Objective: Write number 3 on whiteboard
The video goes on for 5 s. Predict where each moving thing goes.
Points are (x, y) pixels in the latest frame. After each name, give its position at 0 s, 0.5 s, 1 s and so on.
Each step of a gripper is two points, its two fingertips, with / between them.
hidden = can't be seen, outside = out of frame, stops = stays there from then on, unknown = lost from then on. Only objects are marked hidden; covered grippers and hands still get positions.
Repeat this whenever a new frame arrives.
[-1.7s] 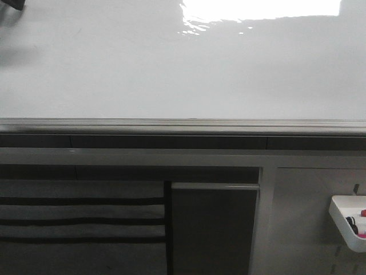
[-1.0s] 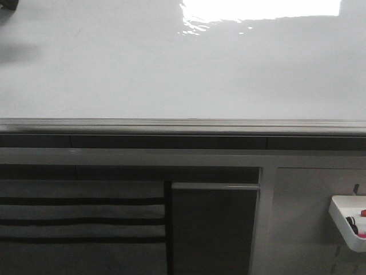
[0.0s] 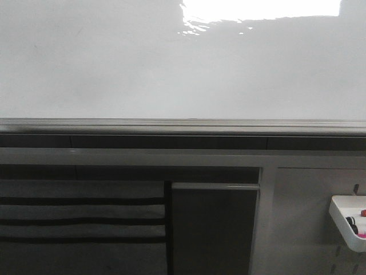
marker with taped red magnet: hidden (110, 9) (114, 6) (115, 6) (118, 6) (151, 5) (272, 2) (344, 14) (265, 21) (235, 36) (241, 52)
left gripper: outside (83, 49)/(73, 34) (89, 46)/(78, 32) (90, 45)/(80, 31) (92, 44)/(82, 31) (95, 32)/(85, 24) outside outside outside outside outside
right gripper: outside outside outside outside outside outside outside (360, 6)/(365, 15) (273, 15)/(287, 21) (236, 32)/(253, 35) (245, 46)/(262, 49)

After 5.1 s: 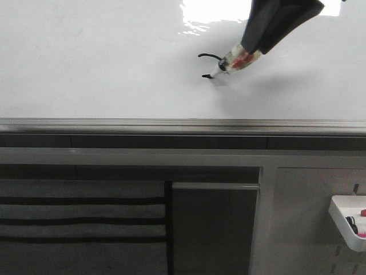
marker with taped red magnet: (242, 55) (221, 76) (176, 1) (178, 0) (182, 0) (183, 0) (184, 2) (123, 4) (65, 14) (55, 19) (56, 22)
left gripper: outside outside outside (95, 25)/(86, 11) (171, 27)/(159, 14) (172, 26)/(161, 14) (171, 29)/(160, 17) (115, 27)/(106, 19) (64, 42)/(51, 42) (55, 48)/(41, 49) outside
right gripper: (246, 49)/(264, 52) (222, 70)/(238, 73) outside outside outside outside outside outside outside outside outside

